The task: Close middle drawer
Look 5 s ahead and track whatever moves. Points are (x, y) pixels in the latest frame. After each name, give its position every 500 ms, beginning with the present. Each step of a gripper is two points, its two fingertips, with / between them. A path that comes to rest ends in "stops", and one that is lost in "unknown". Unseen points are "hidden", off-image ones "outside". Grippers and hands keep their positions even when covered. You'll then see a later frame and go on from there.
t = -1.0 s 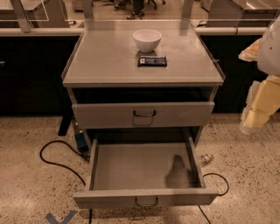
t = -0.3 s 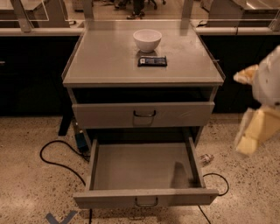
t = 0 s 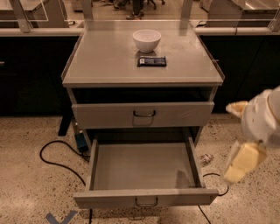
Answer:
robot gripper: (227, 108)/(229, 181) (222, 140)/(224, 209) (219, 159)/(221, 219) (217, 171)/(219, 222) (216, 183)/(217, 222) (214, 184)/(215, 222) (210, 186)/(212, 222) (205, 191)/(207, 222) (200, 200)/(202, 222) (195, 222)/(194, 222) (191, 222)/(188, 222)

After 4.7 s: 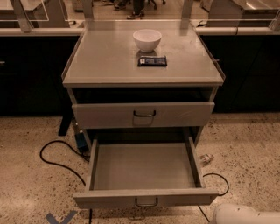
gray drawer with metal handle: (145, 174) (145, 174) (145, 174) (145, 174) (145, 174) (145, 172) (144, 164) (144, 157) (144, 155) (143, 150) (143, 147)
robot gripper: (193, 222)/(192, 222) (189, 222)/(186, 222) (185, 218)/(179, 222) (182, 210)/(174, 222) (181, 207)/(172, 222) (178, 197)/(168, 222) (177, 186)/(165, 222) (176, 177)/(162, 220) (176, 171)/(162, 211) (174, 161)/(159, 199) (170, 155)/(156, 191)

